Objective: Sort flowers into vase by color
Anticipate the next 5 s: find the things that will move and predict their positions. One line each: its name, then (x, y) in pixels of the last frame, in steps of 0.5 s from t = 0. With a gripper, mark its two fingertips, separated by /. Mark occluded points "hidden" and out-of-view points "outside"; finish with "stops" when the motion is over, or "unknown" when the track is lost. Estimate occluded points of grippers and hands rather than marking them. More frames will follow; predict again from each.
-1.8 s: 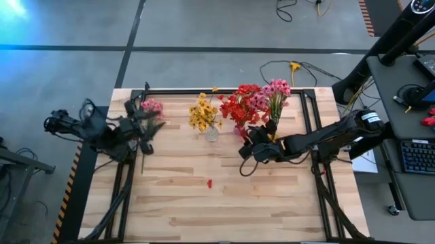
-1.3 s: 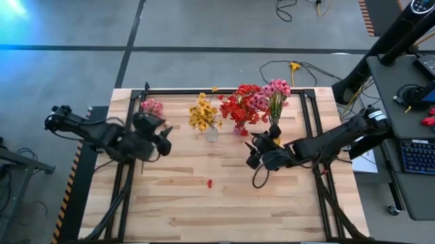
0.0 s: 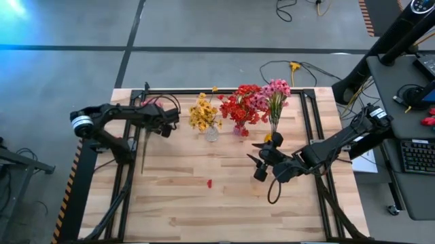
pink flower stem: (150, 125) (150, 125) (152, 118) (153, 111) (158, 104) (166, 102) (176, 121) (184, 142) (198, 154) (209, 162) (213, 164)
robot's left gripper: (146, 124)/(153, 127) (147, 125)/(153, 127) (149, 126)/(149, 126) (154, 118)/(154, 118) (160, 101)/(160, 101) (169, 109)/(169, 109) (177, 126)/(177, 126) (188, 148)/(188, 148) (207, 159)/(207, 159) (219, 164)/(219, 164) (222, 166)/(222, 166)
robot's right gripper: (247, 154)/(252, 145) (247, 154)/(251, 145) (247, 154)/(251, 145) (248, 156)/(252, 147) (248, 156)/(252, 147) (248, 158)/(252, 149) (249, 162)/(253, 153) (250, 175)/(252, 164) (240, 177)/(241, 165) (227, 176)/(229, 159) (222, 169)/(223, 159)

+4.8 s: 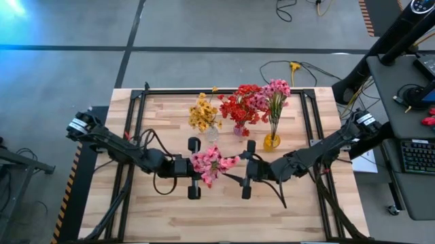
pink flower stem: (213, 165) (214, 163) (214, 156) (207, 161) (235, 136) (259, 122) (283, 111) (288, 107) (288, 106) (286, 105) (284, 104)
robot's left gripper: (222, 166)/(222, 166) (223, 165)/(223, 165) (223, 163)/(223, 165) (221, 155)/(222, 166) (206, 145)/(207, 162) (197, 136)/(199, 152) (194, 134)/(197, 149) (194, 134)/(197, 149) (189, 127)/(195, 141) stops
robot's right gripper: (223, 173)/(224, 159) (222, 168)/(222, 163) (222, 167)/(222, 166) (223, 165)/(223, 165) (239, 150)/(239, 150) (254, 134)/(254, 134) (271, 129)/(271, 129) (282, 121)/(282, 121) stops

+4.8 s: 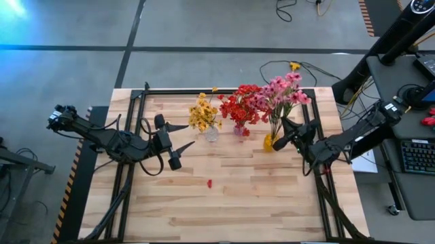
pink flower stem: (285, 102) (282, 106) (279, 110) (278, 110) (274, 110) (270, 112) stops
robot's left gripper: (189, 127)/(195, 141) (189, 127)/(195, 141) (189, 127)/(195, 141) (189, 127)/(195, 141) (189, 127)/(195, 141) (189, 127)/(195, 141) (191, 128)/(196, 142) (190, 135)/(194, 149) (178, 131)/(181, 145) (164, 117)/(170, 130) (161, 120)/(166, 132)
robot's right gripper: (281, 117)/(281, 117) (279, 119)/(279, 119) (276, 121)/(277, 121) (276, 121)/(277, 121) (275, 122)/(278, 120) (273, 123)/(280, 119) (274, 128)/(282, 122) (269, 149)/(274, 140) (259, 152)/(261, 141) (267, 141)/(269, 132) (286, 136)/(287, 128)

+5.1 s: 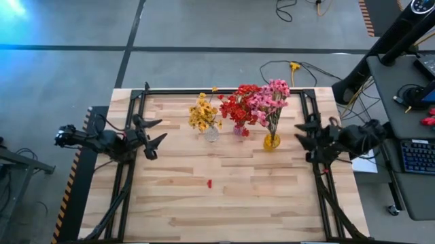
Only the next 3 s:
robot's right gripper: (289, 135)/(289, 128) (281, 149)/(281, 142) (275, 152)/(275, 146) stops

